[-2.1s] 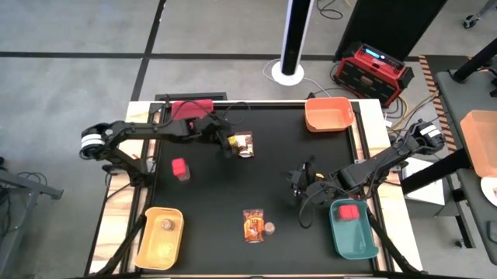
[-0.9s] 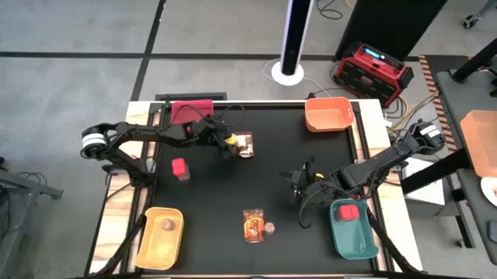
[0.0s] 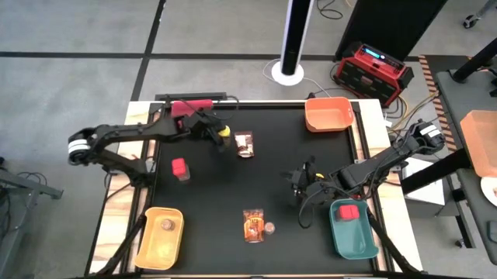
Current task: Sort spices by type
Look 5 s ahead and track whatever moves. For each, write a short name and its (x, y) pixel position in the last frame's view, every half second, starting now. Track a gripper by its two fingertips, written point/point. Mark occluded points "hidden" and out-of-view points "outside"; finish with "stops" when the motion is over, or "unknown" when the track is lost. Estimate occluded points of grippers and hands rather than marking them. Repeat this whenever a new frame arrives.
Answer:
yellow-lidded spice jar: (226, 137) (204, 108) (198, 104) hidden hidden hidden hidden hidden hidden (201, 111) (201, 111)
left gripper: (225, 143)/(231, 135) (206, 115)/(211, 108) (201, 111)/(207, 103) (201, 113)/(207, 105) (201, 116)/(207, 108) (201, 118)/(207, 109) (200, 118)/(208, 109) (200, 118)/(209, 109) (209, 134)/(216, 122) (226, 160)/(229, 146) (233, 160)/(236, 146)

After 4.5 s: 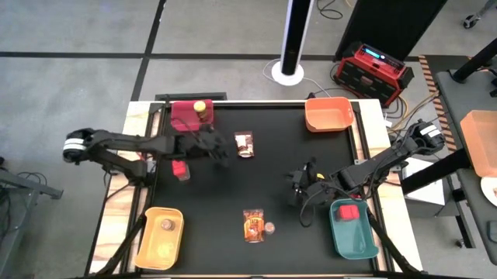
brown and white spice packet: (244, 144) (244, 144) (244, 144) (245, 144) (244, 144) (257, 166) (263, 185) (266, 201) (269, 214) (269, 211) (269, 206)
left gripper: (226, 160)/(229, 146) (233, 160)/(236, 146) (240, 159)/(242, 147) (245, 157)/(248, 148) (245, 155)/(247, 151) (250, 175)/(251, 172) (253, 192)/(255, 190) (255, 207)/(257, 205) (257, 219)/(260, 217) (256, 218)/(261, 214) (256, 212)/(263, 206)
right gripper: (284, 176)/(285, 174) (284, 176)/(285, 174) (284, 176)/(285, 174) (284, 177)/(285, 174) (284, 177)/(285, 174) (285, 184)/(287, 178) (283, 195)/(284, 185) (280, 206)/(280, 193) (277, 214)/(277, 200) (275, 210)/(275, 202) (275, 204)/(275, 201)

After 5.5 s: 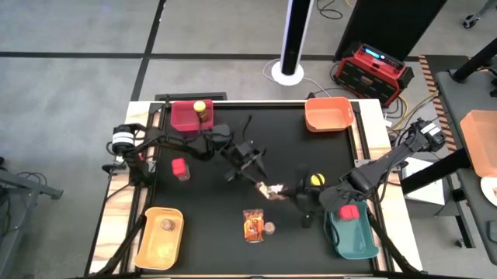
left gripper: (257, 184)/(267, 177) (257, 180)/(265, 172) (256, 176)/(263, 166) (256, 173)/(261, 161) (247, 180)/(251, 168) (239, 187)/(240, 175) (231, 195)/(230, 181) (229, 192)/(228, 178) stops
right gripper: (278, 194)/(278, 191) (288, 168)/(289, 165) (299, 142)/(299, 138) (309, 115)/(310, 112) (312, 115)/(312, 112) (314, 114)/(315, 111) (317, 113)/(318, 110) (317, 113)/(318, 110) (318, 113)/(319, 110) stops

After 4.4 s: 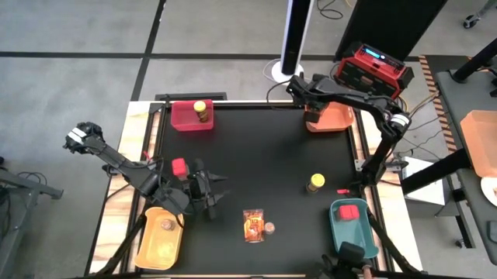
left gripper: (229, 191)/(228, 177) (229, 191)/(228, 177) (229, 191)/(228, 177) (227, 196)/(226, 182) (223, 204)/(222, 189) (220, 212)/(219, 197) (234, 218)/(234, 203) (249, 224)/(248, 210) (259, 230)/(258, 214) (266, 235)/(266, 216) (272, 237)/(272, 218)
right gripper: (318, 113)/(320, 109) (318, 115)/(321, 108) (317, 116)/(323, 107) (311, 131)/(317, 120) (302, 156)/(307, 143) (292, 180)/(297, 166) (294, 192)/(298, 183) (297, 205)/(298, 200) (295, 212)/(295, 209) (291, 216)/(291, 213) (290, 217)/(290, 214)

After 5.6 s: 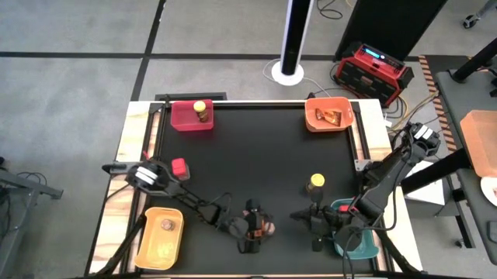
clear shaker of pinkish spice: (269, 229) (269, 228) (269, 227) (267, 226) (262, 229) (220, 244) (177, 259) (172, 256) (167, 237) (172, 231) (177, 224)
left gripper: (271, 236)/(272, 220) (271, 234)/(272, 221) (271, 232)/(272, 222) (270, 232)/(271, 220) (266, 236)/(267, 222) (223, 251)/(225, 237) (179, 266)/(182, 251) (175, 263)/(177, 249) (172, 244)/(172, 230) (176, 237)/(176, 224) (181, 231)/(179, 217)
right gripper: (290, 217)/(290, 214) (290, 217)/(290, 214) (290, 217)/(290, 214) (289, 213)/(289, 210) (287, 202)/(287, 199) (282, 197)/(282, 194) (277, 193)/(278, 190) (276, 190)/(277, 187) (276, 188)/(276, 185) (276, 186)/(277, 183) (276, 183)/(277, 180)

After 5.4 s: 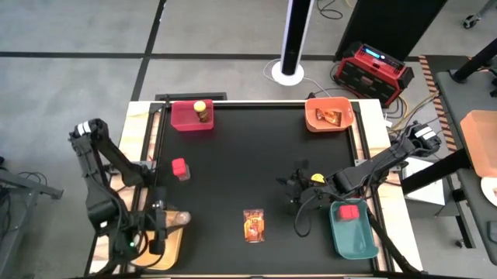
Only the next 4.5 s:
clear shaker of pinkish spice: (182, 219) (189, 217) (179, 219) (166, 225) (162, 230) (162, 234) stops
left gripper: (185, 226)/(182, 212) (192, 224)/(189, 211) (182, 226)/(183, 213) (169, 233)/(173, 220) (165, 238)/(170, 226) (165, 242)/(170, 229) (166, 245)/(171, 231) (168, 245)/(171, 232) (170, 243)/(173, 229) (171, 243)/(174, 229)

